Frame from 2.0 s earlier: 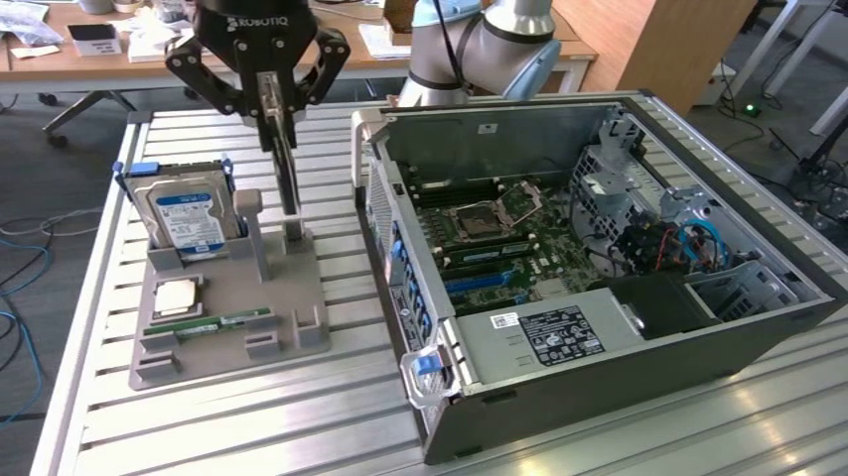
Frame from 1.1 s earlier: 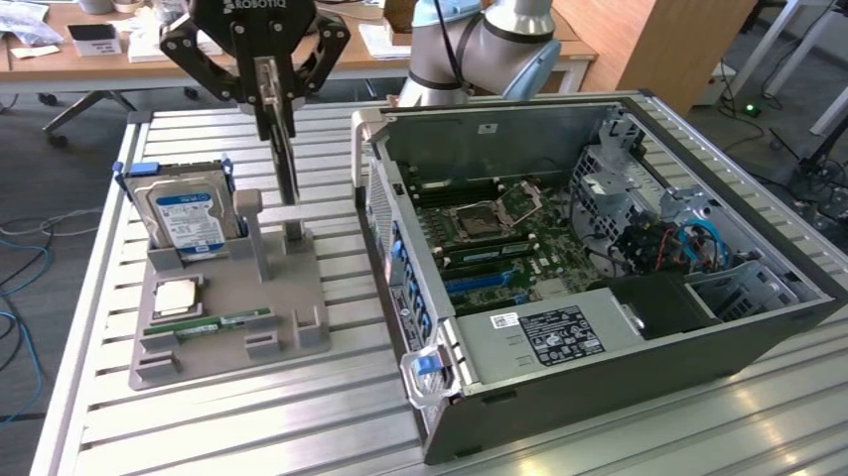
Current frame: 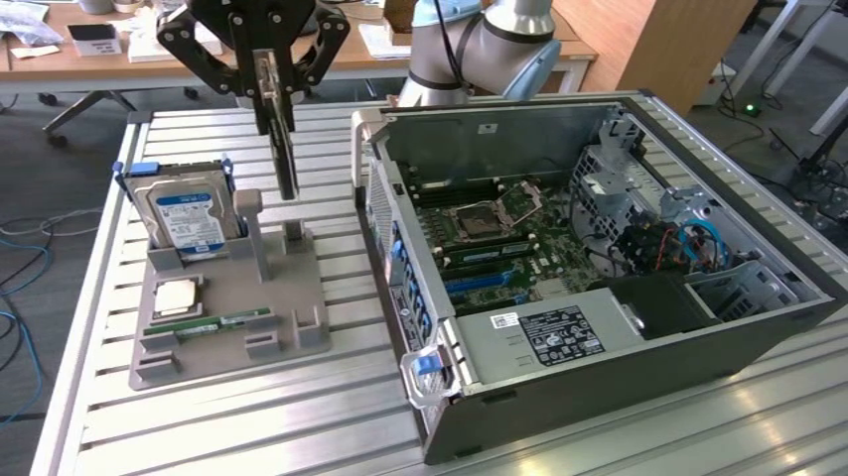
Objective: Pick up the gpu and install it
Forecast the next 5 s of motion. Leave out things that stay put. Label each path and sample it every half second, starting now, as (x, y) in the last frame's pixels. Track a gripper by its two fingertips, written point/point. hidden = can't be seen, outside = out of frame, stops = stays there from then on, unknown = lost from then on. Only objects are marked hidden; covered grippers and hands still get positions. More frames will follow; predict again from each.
graphics card: (278, 140) (284, 139) (291, 139) (304, 139) (317, 138) (331, 138) (347, 137) (364, 136) (381, 135) (397, 134) (414, 133)
gripper: (286, 129)/(267, 132) (289, 129)/(270, 132) (297, 129)/(278, 131) (309, 128)/(290, 130) (320, 127)/(302, 129) (334, 126)/(316, 128) (350, 124)/(332, 127) (366, 123)/(349, 125) (382, 122)/(365, 124) (398, 120)/(382, 123) (414, 119)/(397, 121)

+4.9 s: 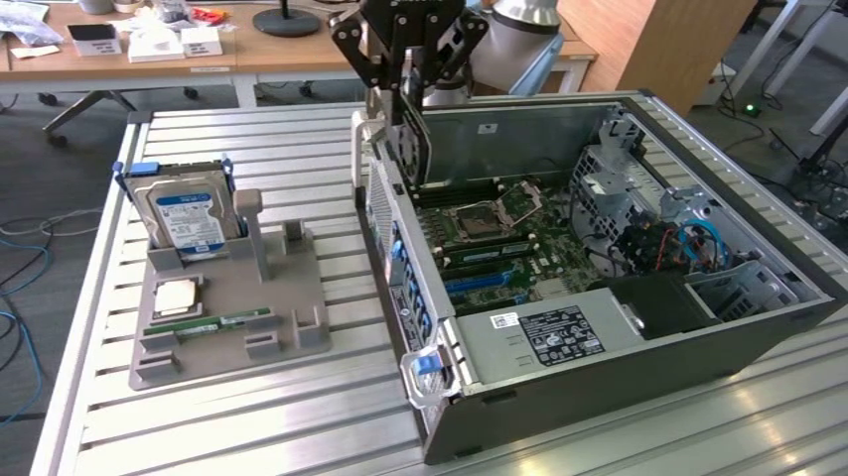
graphics card: (411, 134) (427, 133) (443, 131) (460, 130) (475, 127) (490, 126) (504, 124) (519, 122) (535, 121) (550, 119) (562, 117)
gripper: (411, 120)/(394, 122) (427, 118)/(411, 120) (445, 117)/(429, 119) (462, 116)/(446, 118) (477, 115)/(462, 116) (492, 113)/(477, 115) (508, 112)/(494, 114) (524, 111)/(510, 113) (539, 110)/(525, 112) (554, 109)/(540, 111) (567, 108)/(554, 110)

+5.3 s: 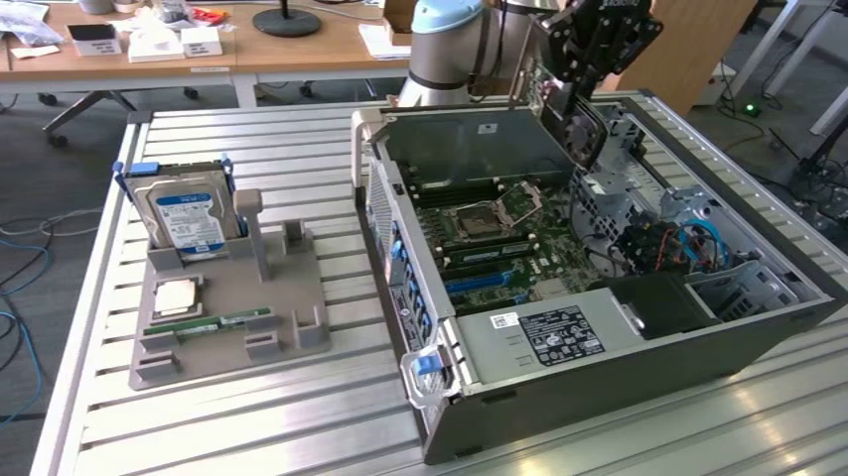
graphics card: (570, 116) (579, 115) (588, 114) (598, 113) (607, 112) (610, 112) (611, 112) stops
gripper: (574, 107)/(561, 109) (585, 106)/(572, 108) (597, 106)/(584, 107) (606, 105)/(594, 107) (614, 104)/(602, 106) (617, 104)/(605, 106) (618, 104)/(605, 106) (619, 104)/(607, 106) (623, 104)/(611, 105) stops

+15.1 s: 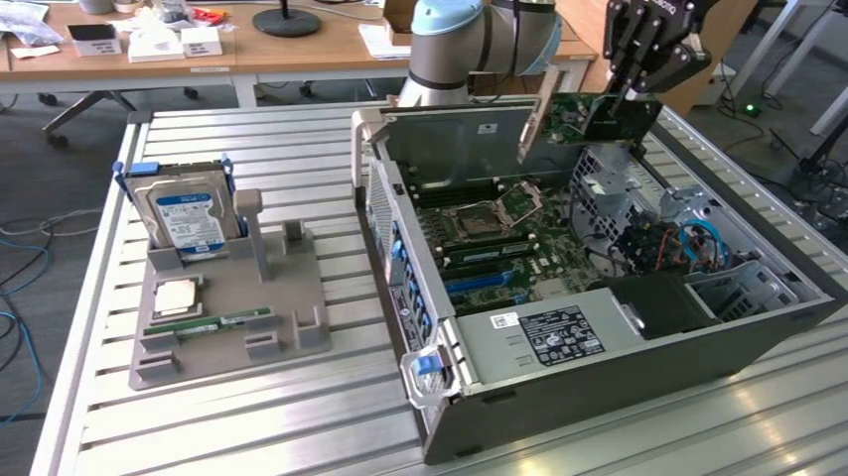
graphics card: (594, 116) (594, 117) (594, 118) (593, 119) (592, 121) (592, 122) (591, 122) (588, 122) (583, 122) (577, 123) (571, 124)
gripper: (608, 106)/(616, 114) (608, 106)/(617, 115) (608, 106)/(617, 115) (607, 108)/(616, 116) (607, 109)/(616, 118) (607, 109)/(616, 118) (607, 109)/(615, 118) (603, 110)/(612, 118) (598, 110)/(606, 119) (592, 111)/(601, 120) (586, 112)/(594, 121)

